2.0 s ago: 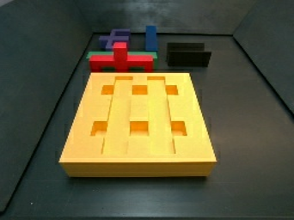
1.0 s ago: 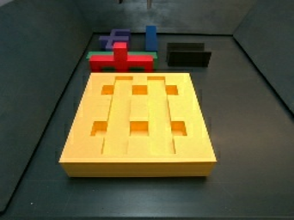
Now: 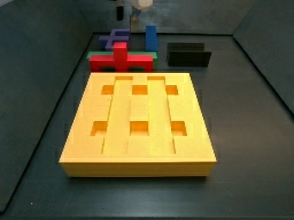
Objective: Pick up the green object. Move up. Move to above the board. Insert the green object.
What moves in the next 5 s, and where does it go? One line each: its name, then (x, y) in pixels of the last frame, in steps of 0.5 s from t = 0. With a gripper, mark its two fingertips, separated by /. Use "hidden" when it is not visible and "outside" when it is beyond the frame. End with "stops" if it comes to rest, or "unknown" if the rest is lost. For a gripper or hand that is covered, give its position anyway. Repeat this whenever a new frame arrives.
robot gripper: (119, 20)/(135, 32) (123, 28)/(129, 42) (127, 33)/(124, 50) (127, 37)/(122, 55) (127, 42)/(122, 59) (126, 44)/(122, 62) (125, 46)/(121, 64) (124, 48)/(120, 65) (124, 49)/(120, 67) (123, 52)/(121, 66) (123, 55)/(121, 64)

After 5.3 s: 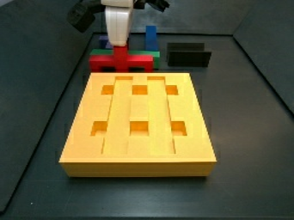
green rectangular bar: (125, 59) (125, 58) (122, 47) hidden hidden hidden hidden hidden hidden (132, 0) (122, 21)
robot gripper: (123, 56)/(122, 63) (124, 56)/(122, 62) (121, 45)/(120, 51) outside outside outside outside outside outside outside (108, 5)/(139, 6)

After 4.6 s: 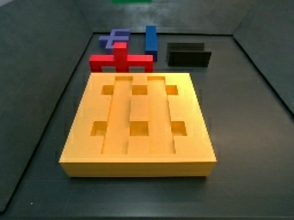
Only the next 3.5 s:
green rectangular bar: (132, 0) (119, 27) (111, 66) (111, 93) (114, 99) (114, 104) (116, 107) (118, 108)
robot gripper: outside (108, 5)/(139, 6) (100, 51)/(127, 53) (100, 80)/(125, 81) (103, 87)/(128, 88) (103, 93)/(128, 94) (106, 96)/(130, 97) (108, 97)/(131, 98)

